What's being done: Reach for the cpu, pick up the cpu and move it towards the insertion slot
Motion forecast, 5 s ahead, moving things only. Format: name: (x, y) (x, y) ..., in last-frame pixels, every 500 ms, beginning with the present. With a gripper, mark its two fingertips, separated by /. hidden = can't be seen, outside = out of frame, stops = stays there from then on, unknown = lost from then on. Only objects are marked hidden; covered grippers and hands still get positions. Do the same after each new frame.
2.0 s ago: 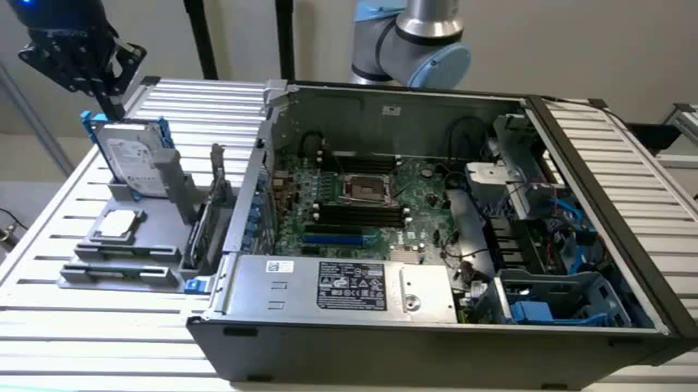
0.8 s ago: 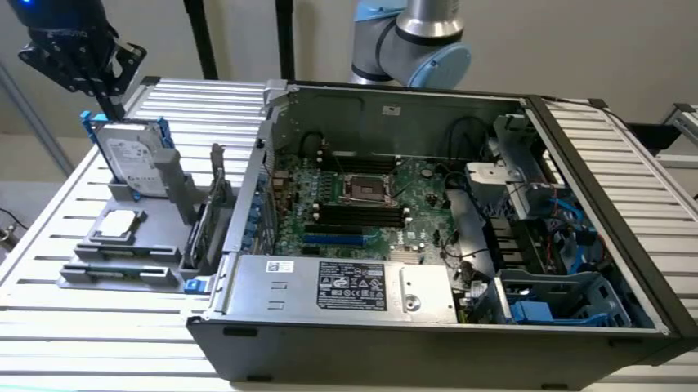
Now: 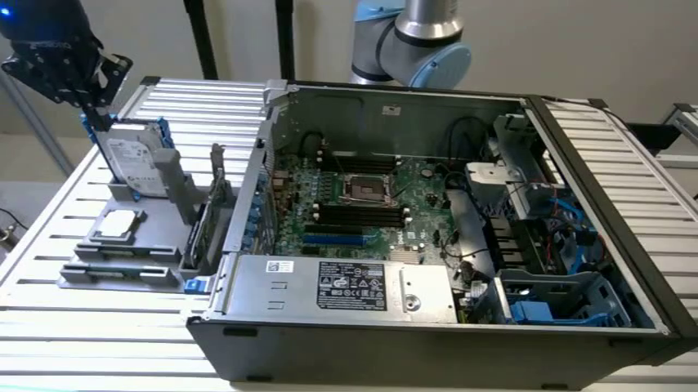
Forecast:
gripper: (106, 128)/(105, 128) (89, 135)/(89, 135) (77, 137)/(76, 137) (73, 137)/(73, 137) (75, 137)/(71, 137) (84, 137)/(61, 136) (91, 137)/(54, 136) (95, 142)/(55, 141) (97, 149)/(58, 148) (99, 155)/(61, 154) (102, 161)/(64, 160)

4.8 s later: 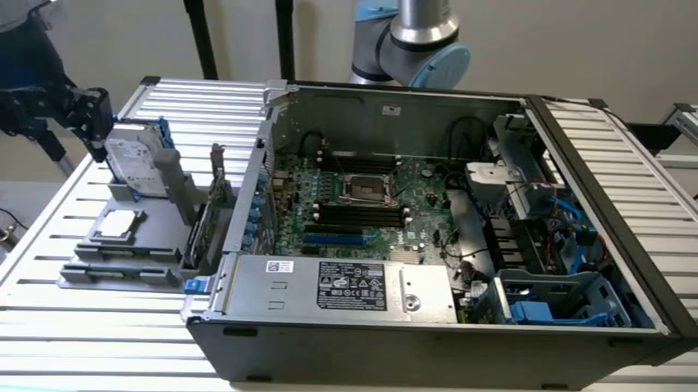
gripper: (101, 159)/(62, 158) (103, 165)/(65, 164) (106, 170)/(68, 169) (108, 176)/(71, 174) (110, 181)/(74, 180) (113, 186)/(77, 185) (115, 191)/(80, 190) (118, 195)/(83, 194) (120, 200)/(86, 199) (123, 204)/(89, 203) (127, 207)/(89, 206)

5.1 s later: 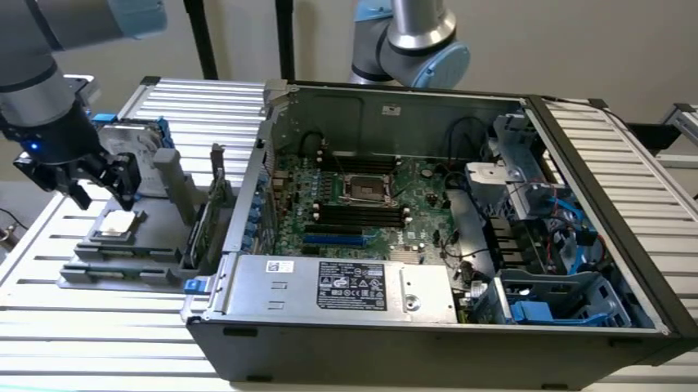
gripper: (128, 208)/(89, 207) (130, 211)/(92, 210) (132, 213)/(94, 212) (132, 215)/(94, 214) (132, 218)/(95, 217) stops

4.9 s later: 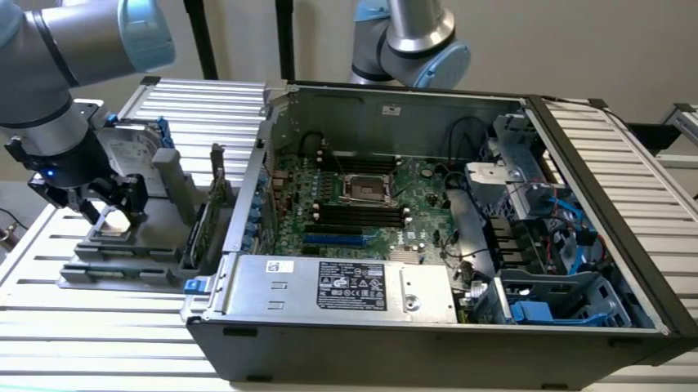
square silver CPU: (117, 223) (117, 223) (117, 223) (117, 223) (117, 223) (117, 223) (116, 223) (115, 222) (115, 221) (111, 216) (105, 206)
gripper: (135, 223)/(98, 221) (135, 223)/(99, 222) (136, 223)/(99, 222) (136, 224)/(99, 222) (136, 224)/(99, 222) (136, 224)/(99, 222) (133, 225)/(104, 223) (132, 224)/(104, 223) (131, 223)/(102, 222) (129, 218)/(99, 217) (124, 209)/(93, 208)

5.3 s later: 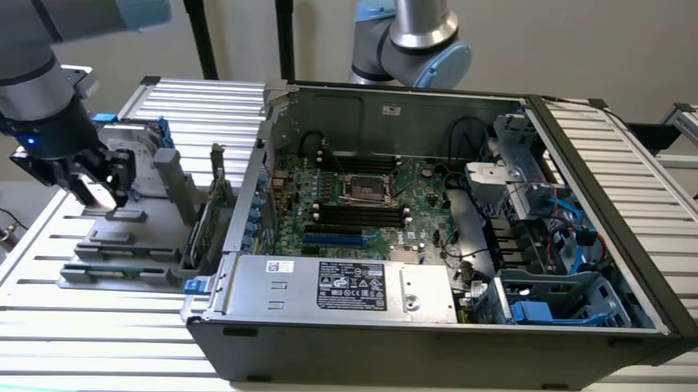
square silver CPU: (101, 199) (97, 188) (96, 178) (97, 168) (107, 157) (118, 146) (135, 139) (152, 133) (170, 128) (188, 124) (207, 120)
gripper: (121, 203)/(90, 202) (117, 193)/(85, 192) (116, 183)/(83, 181) (121, 172)/(87, 170) (131, 161)/(95, 158) (143, 149)/(106, 147) (158, 142)/(121, 140) (175, 137)/(137, 134) (192, 131)/(154, 128) (210, 126)/(171, 123) (228, 122)/(189, 119)

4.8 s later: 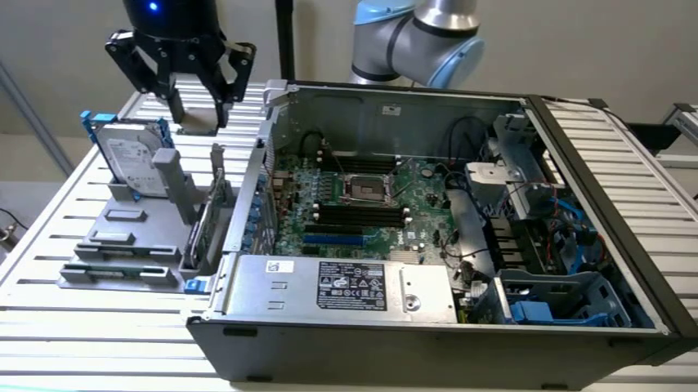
square silver CPU: (200, 121) (218, 119) (238, 119) (258, 120) (278, 122) (297, 124) (313, 123) (329, 121) (342, 118) (355, 116) (366, 115)
gripper: (221, 123)/(182, 120) (239, 122)/(201, 119) (258, 122)/(220, 119) (278, 123)/(240, 120) (297, 126)/(260, 123) (316, 128)/(279, 125) (333, 127)/(298, 125) (346, 124)/(312, 121) (359, 121)/(325, 118) (371, 119)/(338, 116) (382, 118)/(350, 115)

